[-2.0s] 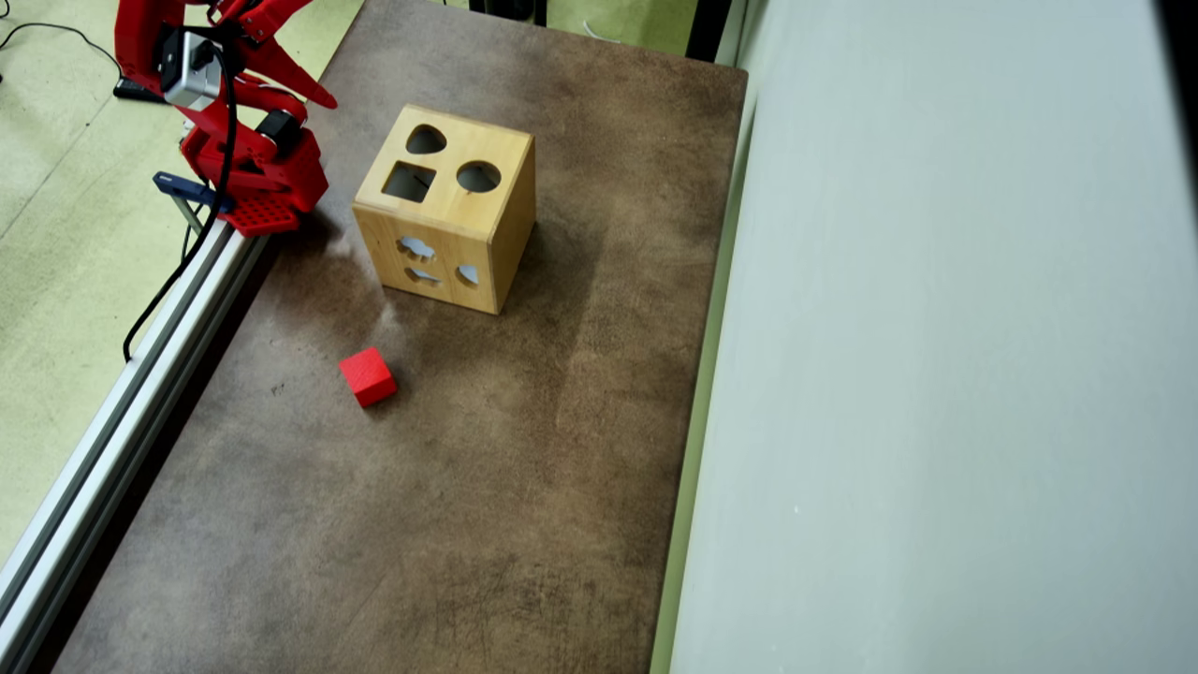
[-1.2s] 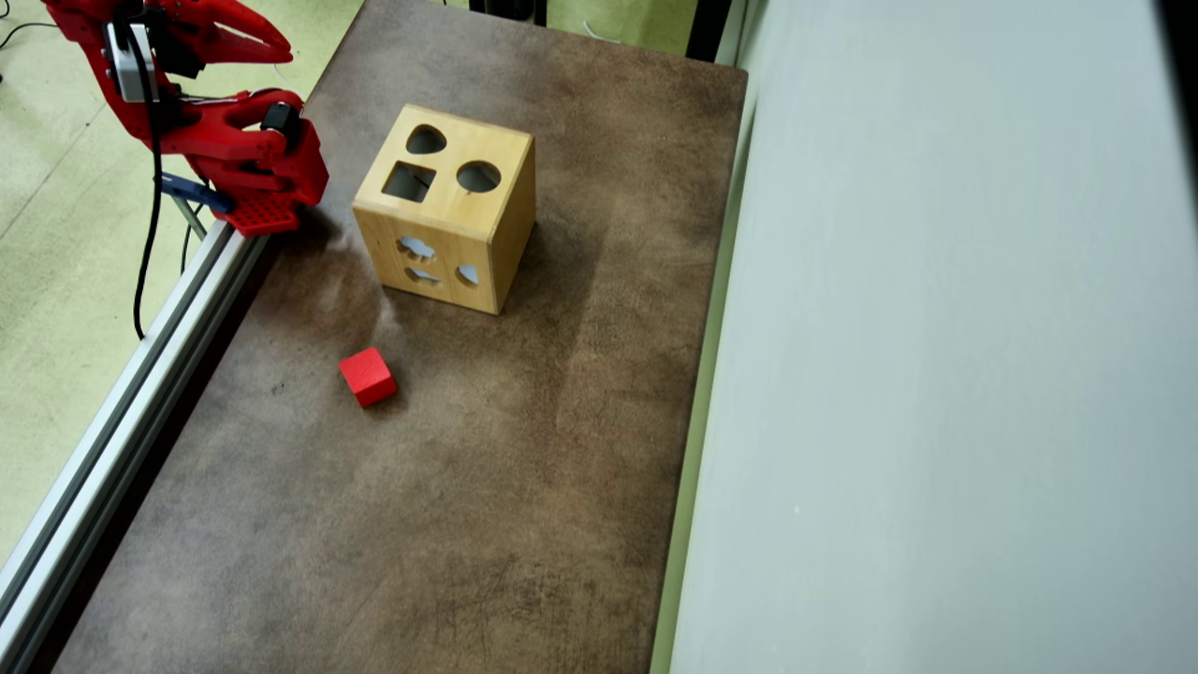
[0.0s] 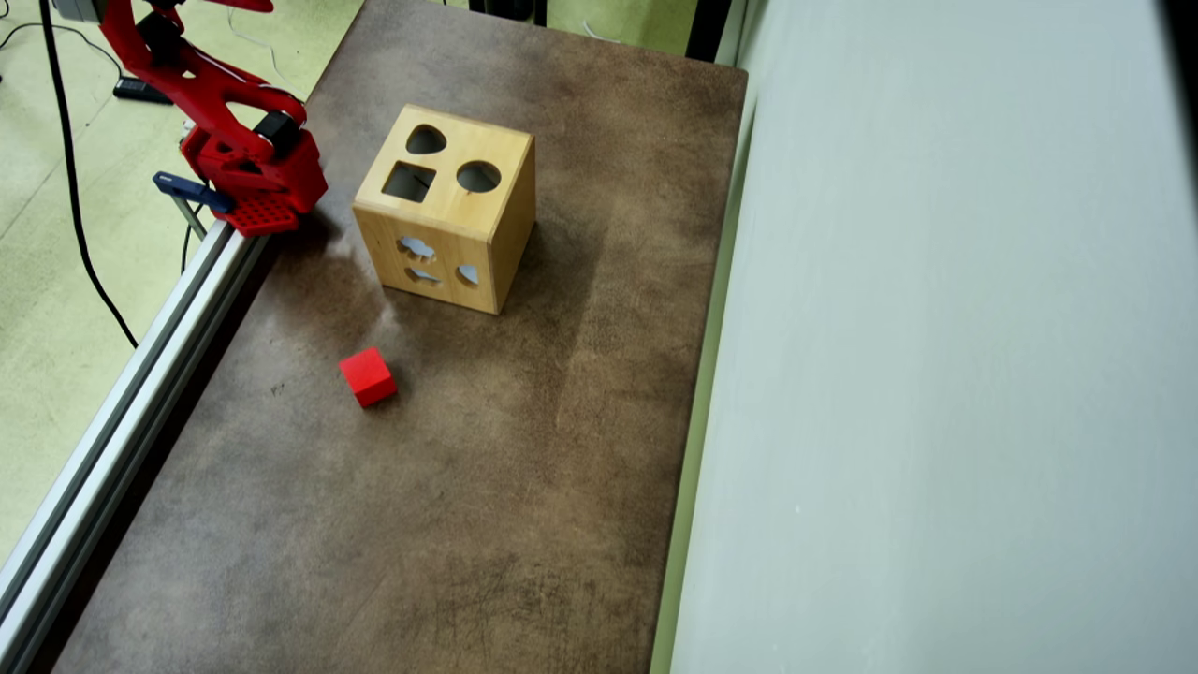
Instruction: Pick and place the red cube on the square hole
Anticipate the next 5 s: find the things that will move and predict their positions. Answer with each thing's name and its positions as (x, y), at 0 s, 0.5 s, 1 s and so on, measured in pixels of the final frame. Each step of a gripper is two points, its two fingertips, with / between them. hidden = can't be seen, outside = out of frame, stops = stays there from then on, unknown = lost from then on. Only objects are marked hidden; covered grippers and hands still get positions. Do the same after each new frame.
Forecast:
gripper: (287, 20)/(287, 19) (289, 102)/(290, 101) (285, 185)/(286, 185) (287, 250)/(289, 250) (308, 283)/(309, 284) (308, 283)/(309, 284) (307, 286)/(333, 313) (305, 283)/(352, 332) (316, 302)/(365, 358) (323, 313)/(372, 371) (326, 314)/(358, 382)

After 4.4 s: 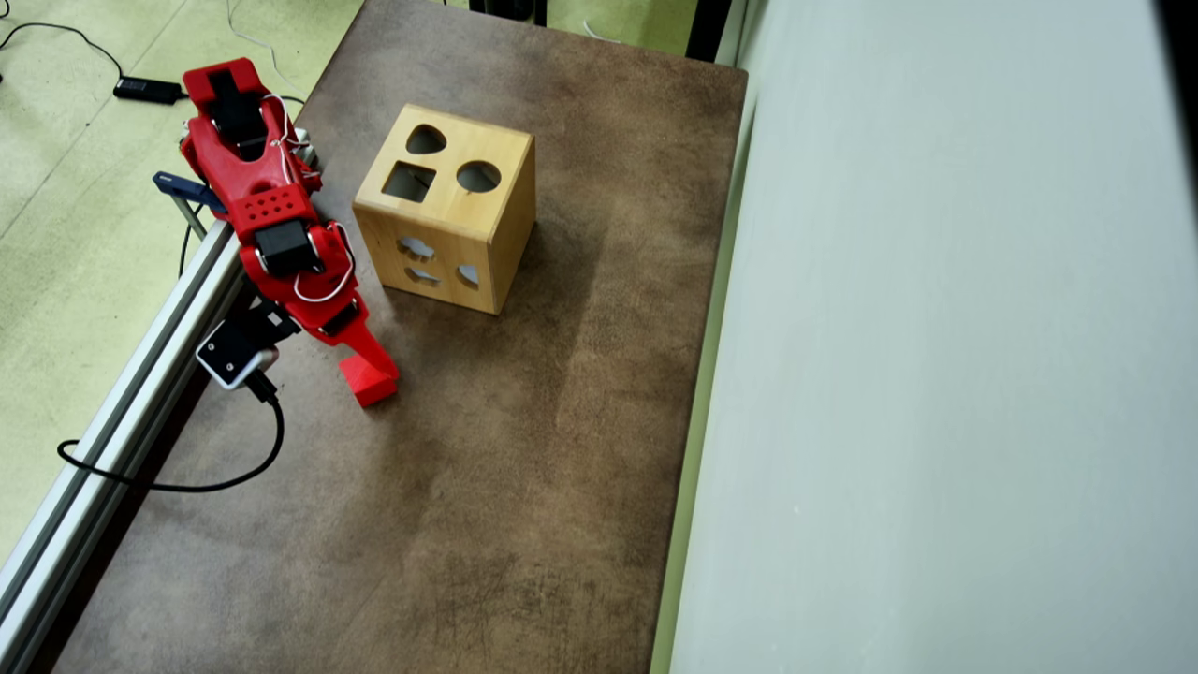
gripper: (323, 313)/(372, 371) (325, 314)/(358, 381) (327, 316)/(359, 384) (335, 341)/(365, 408) (339, 345)/(368, 412) (345, 350)/(375, 414) (355, 350)/(387, 412) (360, 348)/(394, 409) (360, 350)/(379, 384) stops

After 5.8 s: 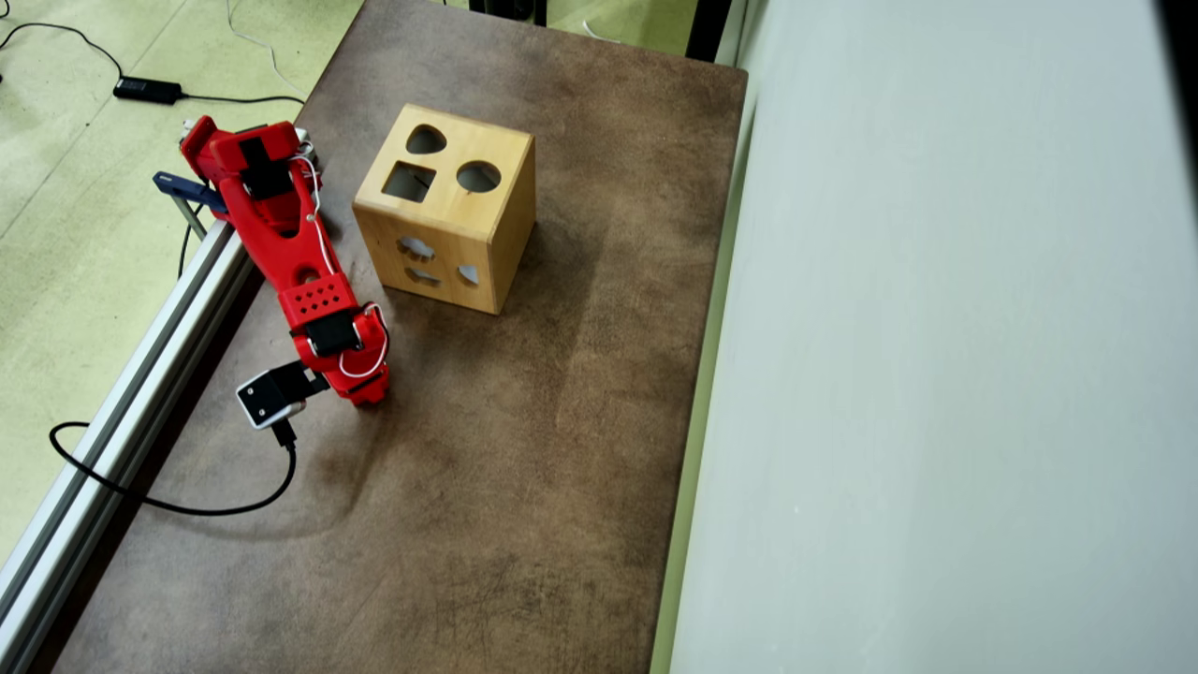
red cube: (361, 376) (349, 355) (333, 303) (345, 251) (378, 215) (410, 178) (416, 168) (413, 166) stops
gripper: (347, 356)/(359, 379) (345, 358)/(356, 383) (315, 288)/(326, 310) (381, 216)/(400, 226) (411, 186)/(437, 194) (398, 180)/(424, 188) (402, 166)/(427, 175) (398, 163)/(424, 170) stops

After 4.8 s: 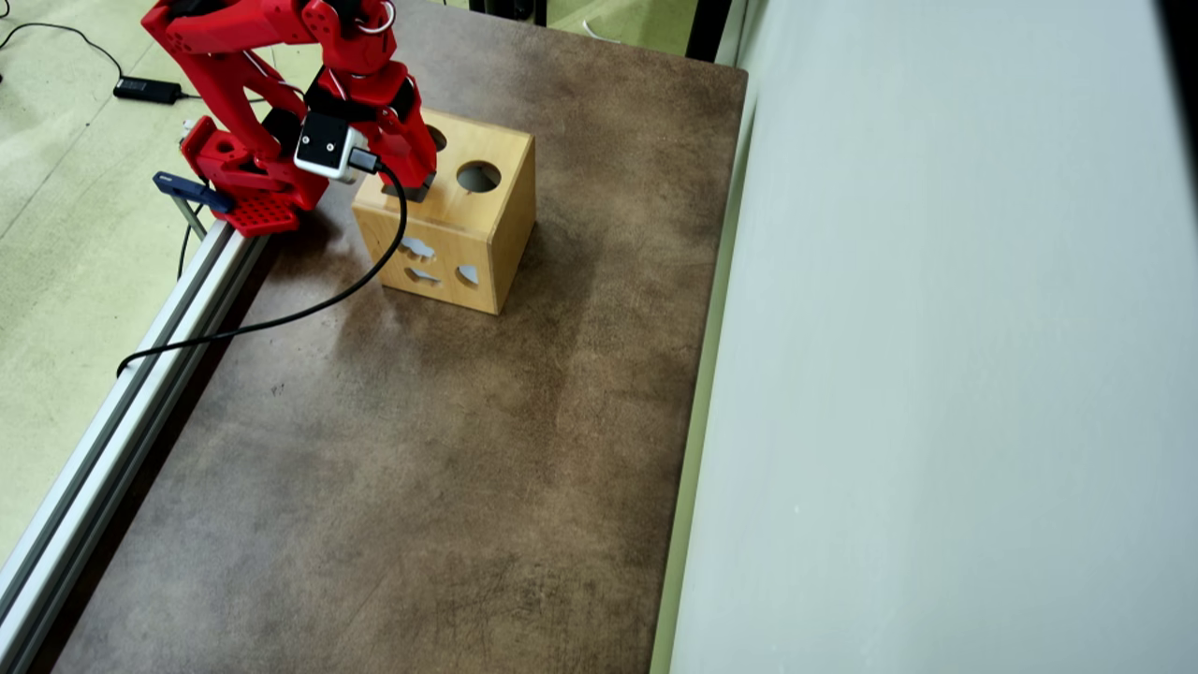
gripper: (390, 163)/(415, 171) (390, 164)/(415, 172) (391, 169)/(416, 179) (389, 171)/(415, 181) (389, 175)/(415, 186) (389, 175)/(415, 186) (388, 175)/(414, 186) (386, 178)/(415, 191) (375, 162)/(481, 214) stops

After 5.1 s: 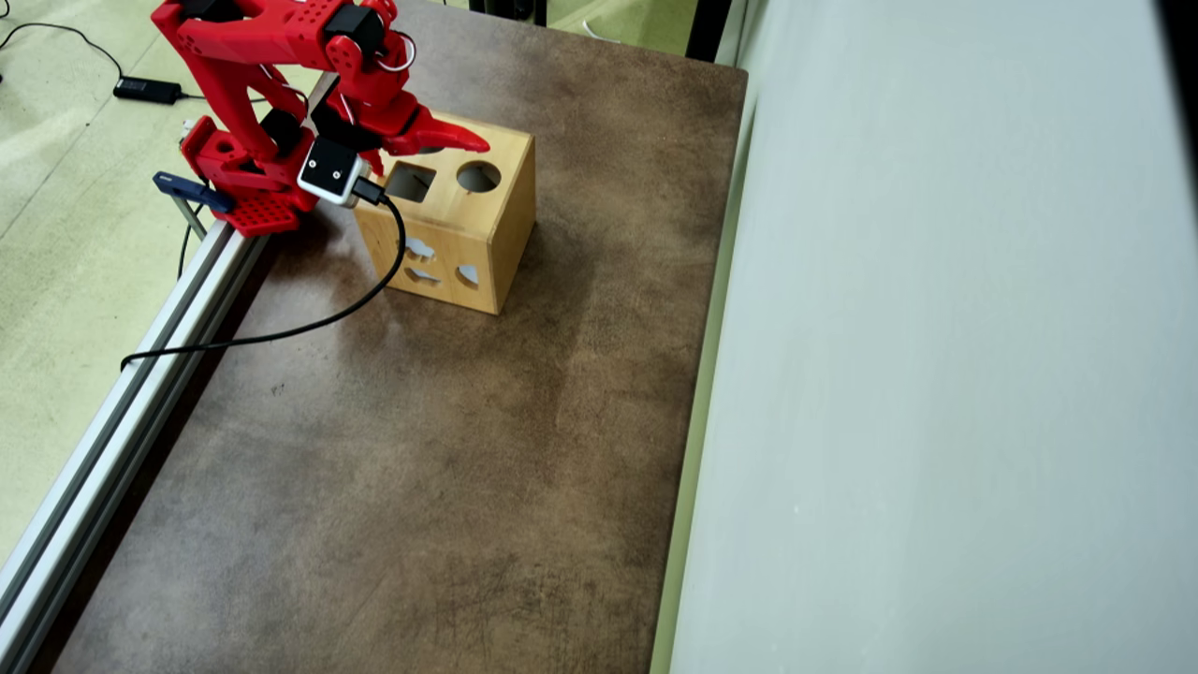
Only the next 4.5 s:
gripper: (374, 162)/(481, 216) (371, 159)/(479, 211) (368, 152)/(476, 198) (365, 147)/(472, 186) (365, 147)/(472, 186) (365, 147)/(472, 186) (339, 111)/(428, 107) (283, 66)/outside (268, 57)/outside unknown

